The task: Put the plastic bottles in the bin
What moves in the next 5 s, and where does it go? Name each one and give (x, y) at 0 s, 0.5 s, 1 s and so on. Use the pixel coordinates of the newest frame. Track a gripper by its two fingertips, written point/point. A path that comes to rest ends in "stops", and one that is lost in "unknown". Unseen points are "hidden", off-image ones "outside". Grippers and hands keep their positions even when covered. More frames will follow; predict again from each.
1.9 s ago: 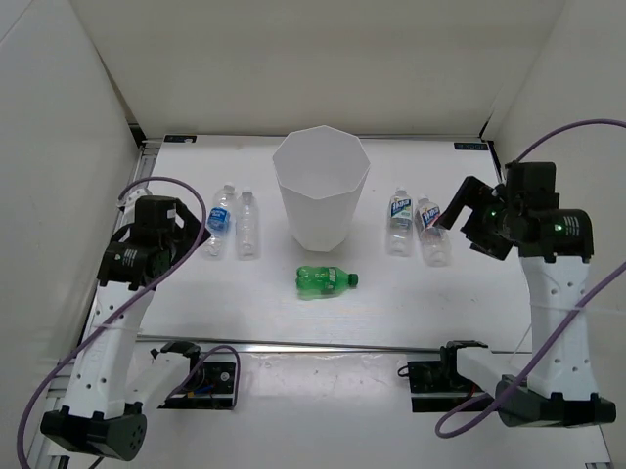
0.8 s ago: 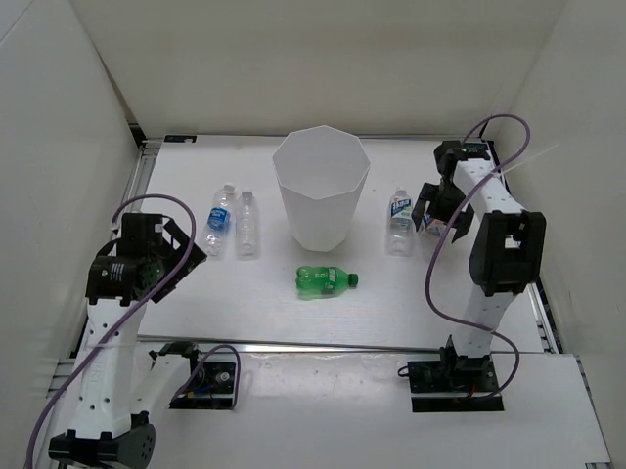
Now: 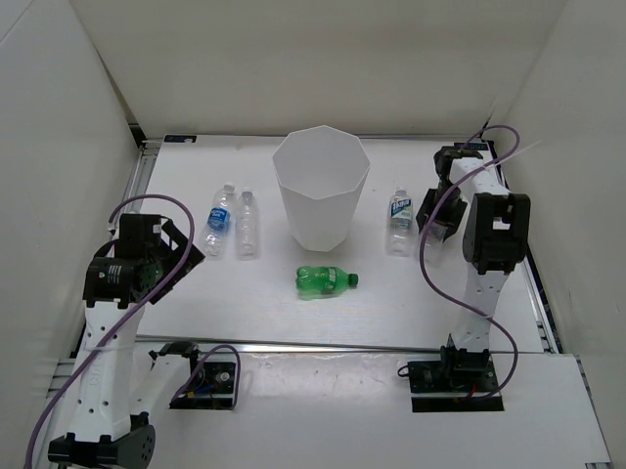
clear bottle with blue-orange label: (432, 231) (447, 118) (346, 129) (321, 188) hidden hidden hidden hidden hidden hidden hidden
clear bottle with blue label: (219, 220) (219, 220) (219, 220) (219, 220) (219, 220) (219, 220) (219, 220) (220, 222) (214, 201) (275, 136) (319, 108)
robot's left gripper: (171, 285)/(199, 259) (178, 285)/(206, 259) (182, 279)/(211, 256) (167, 281)/(197, 257) (161, 234)/(192, 216) (189, 195)/(216, 180) (199, 217)/(224, 204) (218, 228)/(231, 222) (200, 186)/(215, 177) (233, 80)/(248, 69) (315, 126)/(343, 115)
robot's right gripper: (424, 234)/(444, 241) (428, 127)/(450, 140) (331, 143)/(350, 151) (325, 136)/(354, 145) (381, 151)/(410, 160) (398, 219)/(428, 228) (402, 233)/(434, 244) (405, 237)/(439, 247) (407, 245)/(441, 255) (403, 246)/(436, 257) (412, 255)/(444, 269)

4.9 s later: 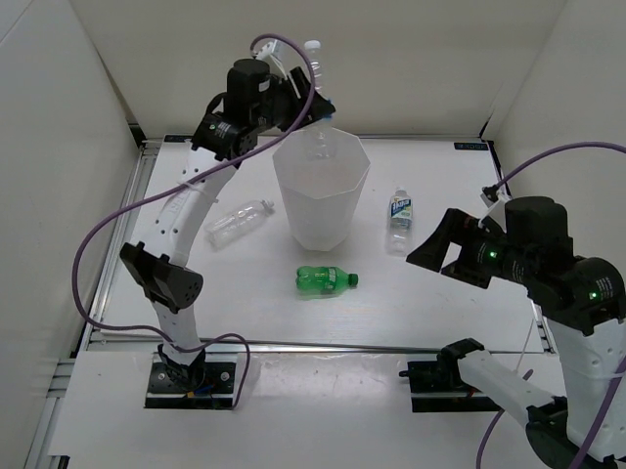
clear bottle with blue label: (318, 101) (323, 130) (327, 160) (331, 181) (331, 181) (331, 181) (331, 182) (333, 188) (335, 194) stops
clear bottle with blue-green label: (399, 222) (399, 220) (400, 219) (399, 210) (395, 159) (384, 112) (318, 158) (308, 184) (309, 197) stops
robot's left gripper: (315, 115)/(333, 108) (308, 126)/(339, 116) (218, 148)/(251, 135) (187, 209)/(221, 191) (202, 215)/(235, 198) (210, 216)/(243, 201) (203, 230)/(237, 215) (197, 226)/(233, 208) (221, 214)/(234, 186) (240, 202)/(242, 174) (235, 205)/(237, 177)
robot's right gripper: (409, 256)/(441, 268) (410, 242)/(448, 258) (390, 210)/(423, 217) (391, 227)/(413, 232) (401, 216)/(419, 222) (376, 130)/(392, 135) (318, 147)/(344, 154) (343, 140)/(370, 145) (371, 198)/(400, 200) (379, 197)/(410, 201) (380, 190)/(410, 200)

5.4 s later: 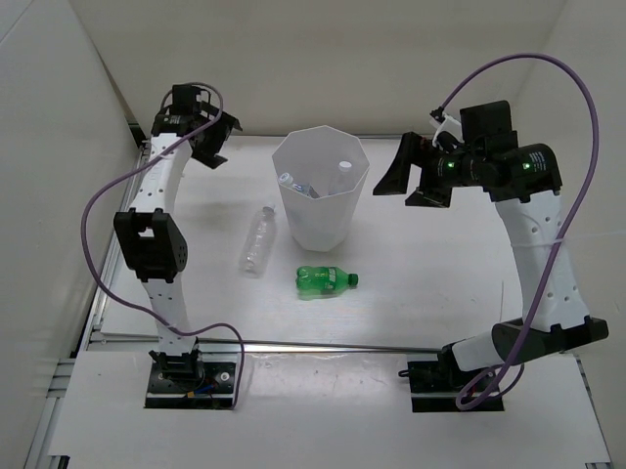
clear unlabeled bottle: (258, 240) (256, 243) (258, 248) (260, 252) (244, 237) (216, 161) (239, 74) (322, 115) (335, 171) (319, 172) (319, 172)
robot's left gripper: (226, 160)/(240, 132) (212, 204)/(241, 197) (239, 231)/(266, 227) (246, 241)/(268, 236) (245, 239)/(264, 233) (203, 163)/(221, 151) (233, 55)/(249, 44) (312, 108)/(329, 99) (301, 115)/(326, 106) (208, 136)/(238, 121) (177, 186)/(207, 167)
robot's right gripper: (375, 191)/(405, 201) (369, 192)/(397, 202) (368, 197)/(395, 207) (369, 202)/(396, 212) (369, 203)/(397, 213) (369, 204)/(397, 215) (371, 206)/(400, 216) (379, 206)/(408, 215) (379, 227)/(409, 235) (353, 287)/(383, 269) (325, 290)/(345, 263)

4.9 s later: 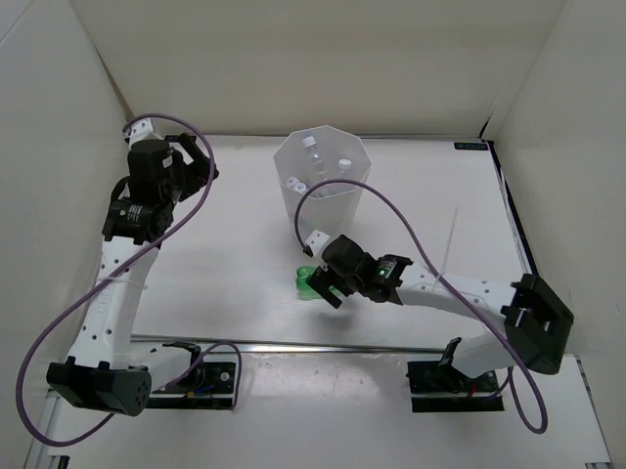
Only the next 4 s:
green plastic bottle: (326, 280) (324, 281) (312, 291) (294, 262) (274, 183) (317, 116) (315, 143) (312, 191) (311, 191)
robot's left gripper: (182, 182)/(212, 163) (160, 201)/(192, 182) (156, 207)/(188, 188) (150, 210)/(181, 190) (152, 210)/(182, 190) (156, 208)/(185, 187) (153, 209)/(182, 188) (154, 210)/(183, 189) (146, 242)/(175, 220)
robot's right gripper: (328, 290)/(349, 263) (315, 296)/(333, 269) (311, 299)/(323, 283) (290, 279)/(303, 263) (268, 196)/(286, 176) (312, 127)/(335, 117) (302, 139)/(337, 127) (342, 140)/(382, 136) (398, 165)/(438, 172)

